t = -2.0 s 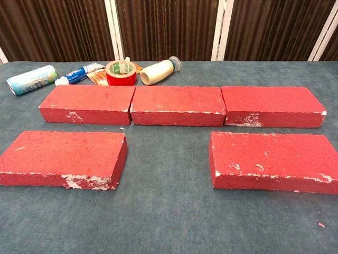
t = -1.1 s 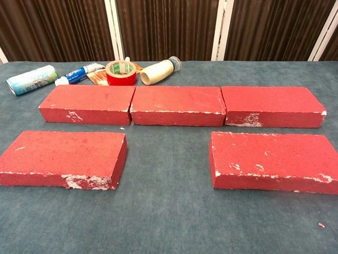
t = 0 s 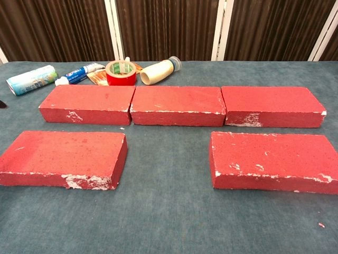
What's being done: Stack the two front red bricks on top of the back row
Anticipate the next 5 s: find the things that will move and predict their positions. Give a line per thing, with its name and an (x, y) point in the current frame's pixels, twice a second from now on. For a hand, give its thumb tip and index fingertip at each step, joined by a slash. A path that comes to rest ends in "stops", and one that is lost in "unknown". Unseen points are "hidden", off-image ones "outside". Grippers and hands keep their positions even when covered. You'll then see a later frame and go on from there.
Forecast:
red brick with large white patch: (62, 159) (62, 159) (62, 159) (62, 159) (62, 159) (62, 159) (62, 159) (62, 159) (61, 156) (61, 155) (56, 151)
left robot hand: (0, 167)/(7, 107) (22, 168)/(63, 111) (43, 162)/(73, 111) (43, 169)/(71, 120) (45, 173)/(72, 123) (54, 178)/(80, 125) (60, 178)/(84, 125) (62, 180)/(85, 130) (62, 176)/(86, 129) (62, 174)/(85, 127) (58, 170)/(81, 123)

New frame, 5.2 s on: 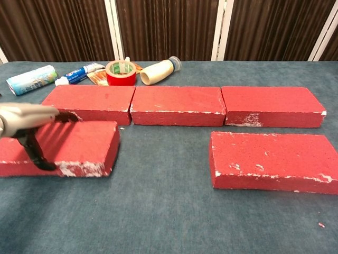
red brick with large white patch: (53, 149) (49, 99) (106, 97) (115, 93) (117, 89) (120, 88) (124, 88) (128, 88) stops
left robot hand: (55, 168)/(78, 121) (46, 120)/(71, 70) (109, 113)/(128, 70) (120, 106)/(134, 70) (123, 101)/(134, 68) (127, 100)/(136, 68) (131, 101)/(139, 69) (134, 101)/(142, 69) stops

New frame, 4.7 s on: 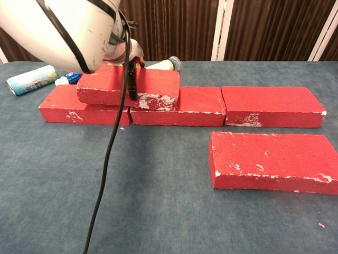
left robot hand: (134, 100)/(143, 67) (135, 100)/(143, 69) (139, 90)/(151, 57) (104, 70)/(128, 23) outside outside outside outside outside outside outside
right robot hand: outside outside outside outside outside (337, 159)/(326, 92) (330, 168)/(299, 100) (296, 181)/(256, 117) (301, 186)/(262, 125) (297, 190)/(259, 131) (294, 192)/(257, 133)

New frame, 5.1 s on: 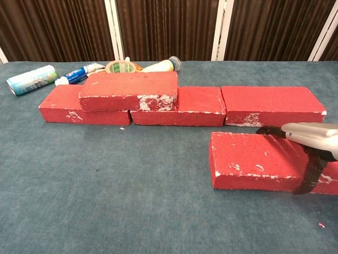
red brick with small white chips: (277, 163) (271, 158) (257, 104) (259, 75) (248, 83) (233, 85) (233, 89) (229, 90) (226, 91) stops
right robot hand: (294, 193)/(257, 133) (284, 184)/(252, 125) (268, 128)/(240, 75) (268, 93)/(246, 50) (258, 99)/(235, 59) (245, 101)/(221, 63) (244, 106)/(220, 68) (239, 105)/(216, 69) (236, 106)/(213, 70) (236, 106)/(214, 69) (234, 104)/(212, 68)

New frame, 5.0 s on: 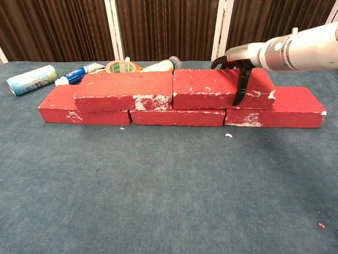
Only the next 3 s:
right robot hand: (234, 104)/(212, 68) (234, 105)/(211, 69) (234, 105)/(211, 69) (234, 104)/(211, 69) (233, 97)/(211, 59) (262, 77)/(240, 27) (305, 63)/(280, 3)

